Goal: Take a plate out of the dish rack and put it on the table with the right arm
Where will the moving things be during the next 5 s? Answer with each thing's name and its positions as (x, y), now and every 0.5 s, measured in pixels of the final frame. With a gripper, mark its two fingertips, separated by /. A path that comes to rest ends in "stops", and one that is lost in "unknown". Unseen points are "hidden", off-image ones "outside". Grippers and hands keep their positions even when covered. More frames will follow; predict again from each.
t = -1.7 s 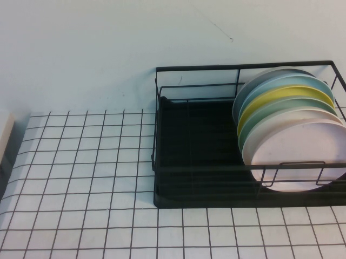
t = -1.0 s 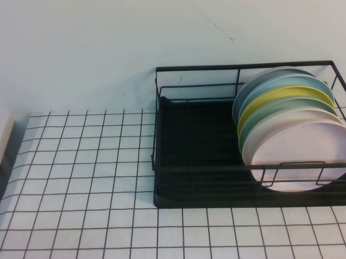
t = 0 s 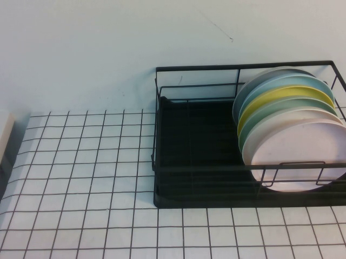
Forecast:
pale pink plate: (302, 156) (302, 156) (302, 156) (302, 156) (302, 156) (302, 156) (300, 127) (299, 97) (299, 102) (301, 158) (303, 215)
right gripper: outside outside outside outside outside (328, 144)/(341, 117) (334, 109)/(342, 91) (340, 74)/(344, 65) (343, 77)/(344, 75) (340, 137)/(341, 138) (337, 197)/(339, 201)

